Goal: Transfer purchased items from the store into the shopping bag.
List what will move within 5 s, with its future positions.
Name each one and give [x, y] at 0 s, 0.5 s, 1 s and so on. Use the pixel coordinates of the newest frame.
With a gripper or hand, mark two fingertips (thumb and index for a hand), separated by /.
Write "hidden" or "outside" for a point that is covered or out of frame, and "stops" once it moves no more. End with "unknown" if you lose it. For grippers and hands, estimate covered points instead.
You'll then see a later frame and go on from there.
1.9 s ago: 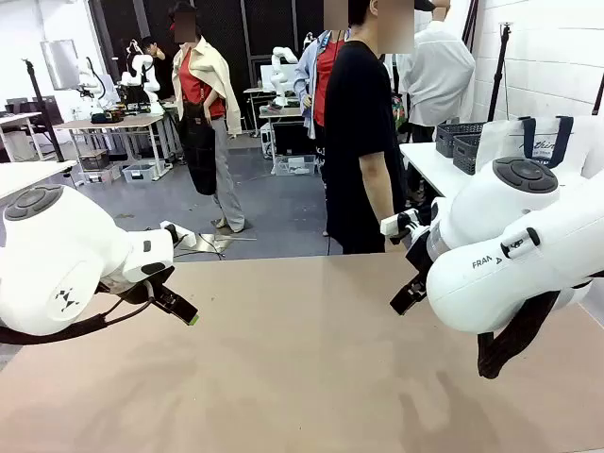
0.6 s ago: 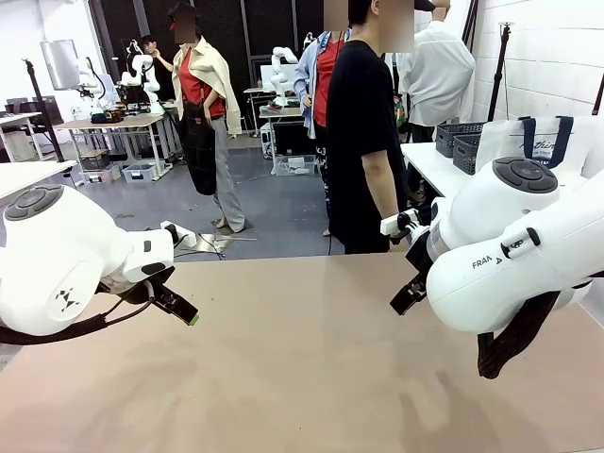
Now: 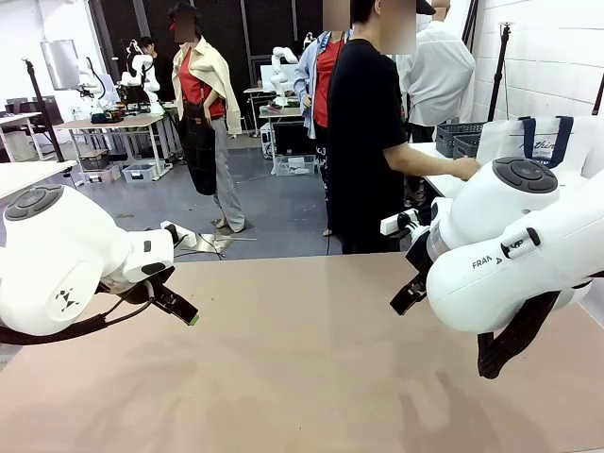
translucent white shopping bag with navy handles: [536, 159] [531, 158] [483, 157] [454, 144] [388, 184] [336, 230] [315, 278] [313, 286] stops
hand on the left: [475, 160]/[481, 167] [478, 153]/[482, 159] [432, 148]/[437, 155] [399, 152]/[405, 159] [356, 170]/[359, 180] [315, 197]/[314, 211] [294, 234]/[287, 252] [291, 235]/[284, 253] [322, 223]/[308, 238] [348, 228]/[336, 240] [370, 236]/[362, 247]
hand on the right: outside [412, 176]/[409, 187] [429, 176]/[437, 187] [422, 186]/[429, 193] [391, 196]/[388, 208] [365, 227]/[360, 243] [351, 274]/[353, 292] [354, 237]/[369, 272] [386, 226]/[394, 248] [392, 203]/[398, 217] [391, 174]/[397, 183]

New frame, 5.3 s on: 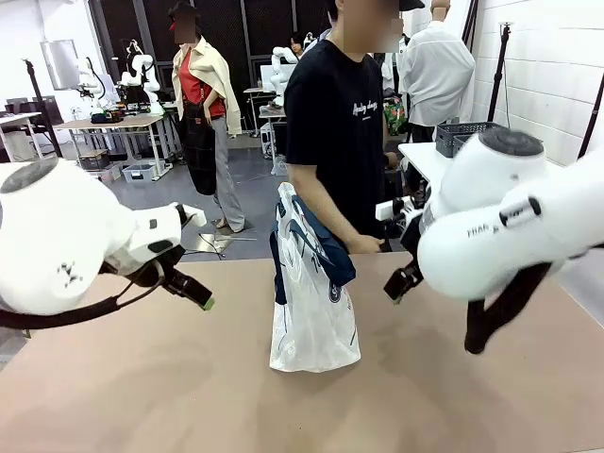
gray perforated plastic basket: [495, 154] hidden [495, 154] [495, 154] [495, 154] [495, 147] [491, 147] [487, 151] [481, 162] [464, 192] [450, 229]
brown spiral notebook: hidden hidden hidden hidden hidden hidden hidden hidden [471, 171] [452, 200] [435, 234]
hand on the left: [383, 242]/[378, 251] [421, 204]/[424, 216] [451, 161]/[452, 172] [479, 153]/[491, 153] [481, 154]/[495, 158] [480, 147]/[493, 156] [471, 147]/[483, 157] [459, 150]/[471, 161] [441, 158]/[453, 170] [411, 174]/[421, 193] [394, 193]/[396, 221]
hand on the right: [390, 157]/[396, 163] outside outside [451, 154]/[460, 159] [452, 154]/[460, 161] [451, 152]/[461, 158] [444, 146]/[455, 150] [436, 139]/[447, 142] [429, 140]/[440, 144] [420, 160]/[431, 170] [417, 188]/[426, 203]
robot's left gripper: [207, 309]/[177, 293] [209, 258]/[175, 252] [217, 223]/[183, 222] [224, 224]/[189, 224] [244, 220]/[208, 226] [248, 217]/[213, 225] [252, 219]/[218, 227] [263, 221]/[229, 229] [273, 219]/[238, 228] [286, 227]/[251, 236] [291, 239]/[256, 248]
robot's right gripper: [425, 283]/[392, 303] [415, 222]/[378, 237] [391, 191]/[355, 204] [381, 190]/[343, 201] [343, 188]/[304, 192] [321, 192]/[282, 195] [325, 205]/[285, 208] [331, 208]/[291, 211] [333, 211]/[293, 214] stops

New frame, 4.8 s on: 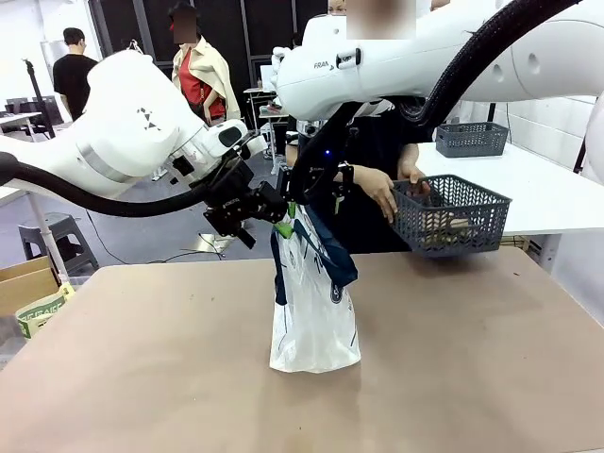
translucent white shopping bag with navy handles: [313, 288] [313, 288] [313, 287] [308, 282] [305, 273] [301, 271] stops
gray perforated plastic basket: [448, 216] [452, 249] [461, 270] [472, 286] [478, 293] stops
brown spiral notebook: [436, 224] [434, 249] [440, 266] [449, 281] [454, 288] [454, 283] [452, 274] [442, 237] [435, 217] [424, 202] [425, 204]
yellowish tape roll: hidden [468, 275] [479, 292] [492, 310] [498, 318] [499, 319] [499, 319] [499, 319] [499, 319] [484, 306] [478, 296]
yellow utility knife: [438, 240] [432, 274] [439, 299] [448, 317] [454, 325] stops
white and blue stationery item: hidden [461, 250] [469, 261] [479, 274] [485, 280] stops
red pen: hidden [474, 251] [483, 267] [495, 283] [500, 289] stops
hand on the left: [392, 184]/[396, 210] [397, 207]/[396, 237] [402, 221]/[399, 252] [408, 233]/[405, 264] [411, 240]/[407, 267] [410, 241]/[403, 262] [408, 241]/[397, 255] [431, 205]/[425, 237] [415, 188]/[421, 209] [405, 184]/[409, 201] [406, 187]/[409, 204]
hand on the right: [413, 179]/[422, 193] [424, 201]/[433, 218] [429, 213]/[438, 231] [439, 221]/[446, 241] [453, 225]/[463, 244] [463, 235]/[478, 250] [470, 250]/[488, 260] [455, 202]/[462, 216] [461, 258]/[478, 280] [465, 299]/[490, 300] [457, 289]/[484, 297]
robot's left gripper: [289, 237]/[255, 246] [291, 242]/[256, 250] [287, 244]/[265, 249] [277, 243]/[271, 244] [256, 242]/[256, 242] [238, 244]/[237, 244] [216, 260]/[216, 260] [220, 260]/[219, 259] stops
robot's right gripper: [332, 213]/[292, 217] [331, 214]/[291, 218] [319, 222]/[294, 223] [315, 231]/[312, 231] [341, 222]/[340, 222] [362, 219]/[361, 219] [369, 221]/[368, 222] [367, 217]/[366, 218] stops

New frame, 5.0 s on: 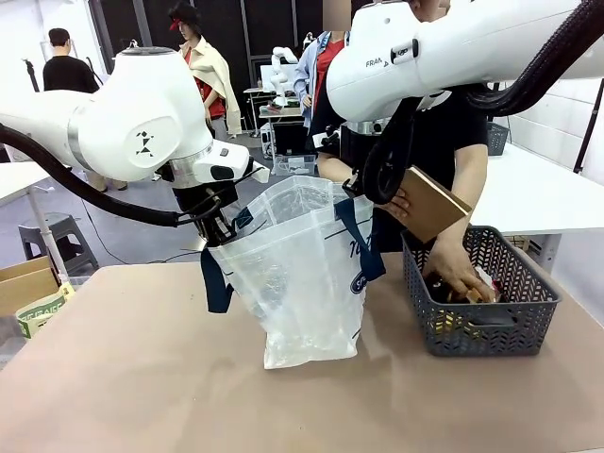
brown spiral notebook: [425, 204] [423, 160] [322, 135] [282, 154] [286, 194] [297, 252] [304, 297] [306, 302] stops
yellowish tape roll: [478, 296] [491, 277] [432, 221] [397, 202] [387, 203] hidden hidden [287, 148] [286, 133] [306, 202] [307, 240]
black stapler: [442, 288] [469, 250] [456, 198] [425, 183] [407, 182] [404, 178] hidden [284, 106] [272, 130] [276, 178] hidden
yellow utility knife: [456, 292] [478, 260] [441, 200] [410, 185] [398, 189] hidden hidden [283, 118] [277, 144] [284, 190] hidden
hand on the left: [406, 187]/[409, 204] [387, 159]/[392, 171] [292, 123]/[289, 135] [258, 129]/[252, 147] [259, 176]/[247, 192] [265, 217]/[249, 229] [269, 200]/[256, 216] [257, 159]/[256, 187] [284, 176]/[277, 187] [283, 179]/[277, 191] [343, 220]/[334, 230]
hand on the right: [457, 289]/[484, 297] [455, 244]/[487, 273] [442, 189]/[433, 218] [418, 176]/[399, 201] [409, 173]/[388, 201] [396, 165]/[380, 189] [352, 149]/[344, 164] [282, 122]/[288, 138] [279, 113]/[286, 142] [286, 187]/[302, 202] [349, 219]/[366, 234]

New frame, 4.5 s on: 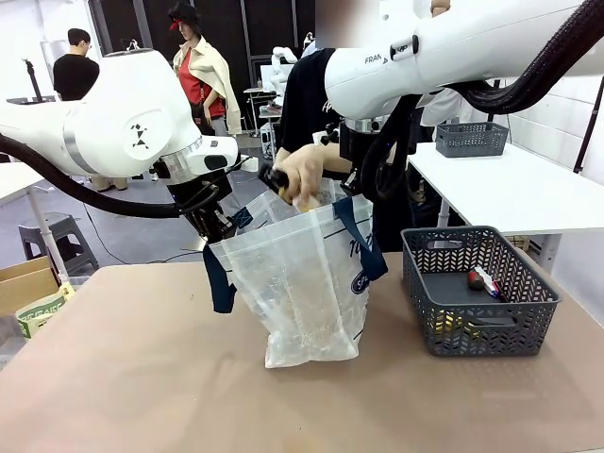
yellowish tape roll: [306, 202] [307, 240] [309, 278] [311, 316] stops
yellow utility knife: [455, 327] [455, 327] [455, 327] [455, 327] [462, 320] [466, 317] [469, 308] [441, 255] [353, 171] [282, 184] [283, 289]
white and blue stationery item: [486, 281] hidden hidden hidden hidden hidden hidden hidden [396, 177] [314, 143] hidden
small red and black stationery item: [476, 280] [476, 280] [476, 280] [476, 280] [475, 288] [475, 293] [477, 295] [475, 256] [466, 204] hidden hidden
red pen: [498, 291] [498, 291] [498, 291] [498, 291] [496, 291] hidden hidden [478, 258] [398, 179] [311, 146] hidden
hand on the left: [283, 179]/[277, 191] [343, 220]/[334, 230] [403, 260]/[391, 270] [462, 300]/[447, 310] [462, 304]/[454, 316] [465, 298]/[457, 312] [461, 294]/[454, 307] [436, 248]/[433, 261] [356, 168]/[355, 181] [288, 155]/[277, 173] [290, 198]/[266, 220]
hand on the right: [286, 187]/[302, 202] [349, 219]/[366, 234] [411, 250]/[430, 265] [474, 282]/[494, 297] [476, 285]/[494, 294] [486, 292]/[506, 300] [480, 292]/[501, 301] [463, 250]/[479, 267] [398, 170]/[398, 193] [310, 148]/[306, 168] [293, 187]/[303, 206]

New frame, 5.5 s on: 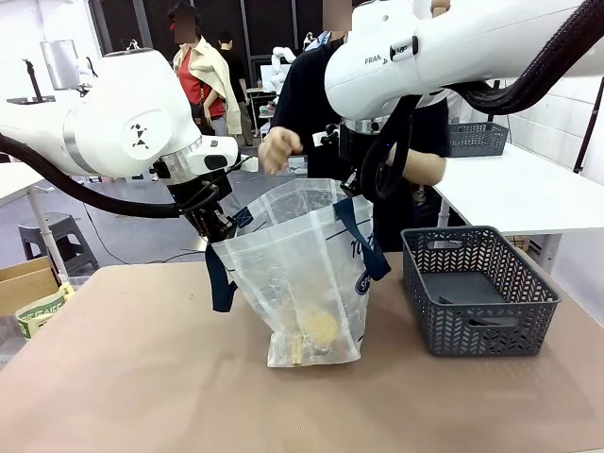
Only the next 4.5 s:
white marker with black cap: hidden hidden hidden [439, 277] [406, 221] [292, 171] [265, 205] hidden hidden hidden
long black pen: [466, 314] [466, 314] [466, 314] [475, 309] [475, 254] hidden [298, 193] hidden hidden hidden
hand on the left: [298, 146]/[284, 167] [418, 230]/[406, 246] [439, 272]/[432, 287] [445, 271]/[436, 286] [412, 212]/[404, 230] [293, 160]/[289, 175] [274, 176]/[263, 194] [297, 180]/[287, 192] [318, 205]/[311, 218] [321, 210]/[314, 224]
hand on the right: [342, 149]/[334, 164] [419, 252]/[431, 261] [453, 290]/[477, 293] [466, 294]/[488, 300] [438, 216]/[447, 227] [339, 155]/[330, 173] [307, 150]/[302, 183] [364, 171]/[357, 182] [424, 231]/[427, 244] [435, 243]/[440, 257]

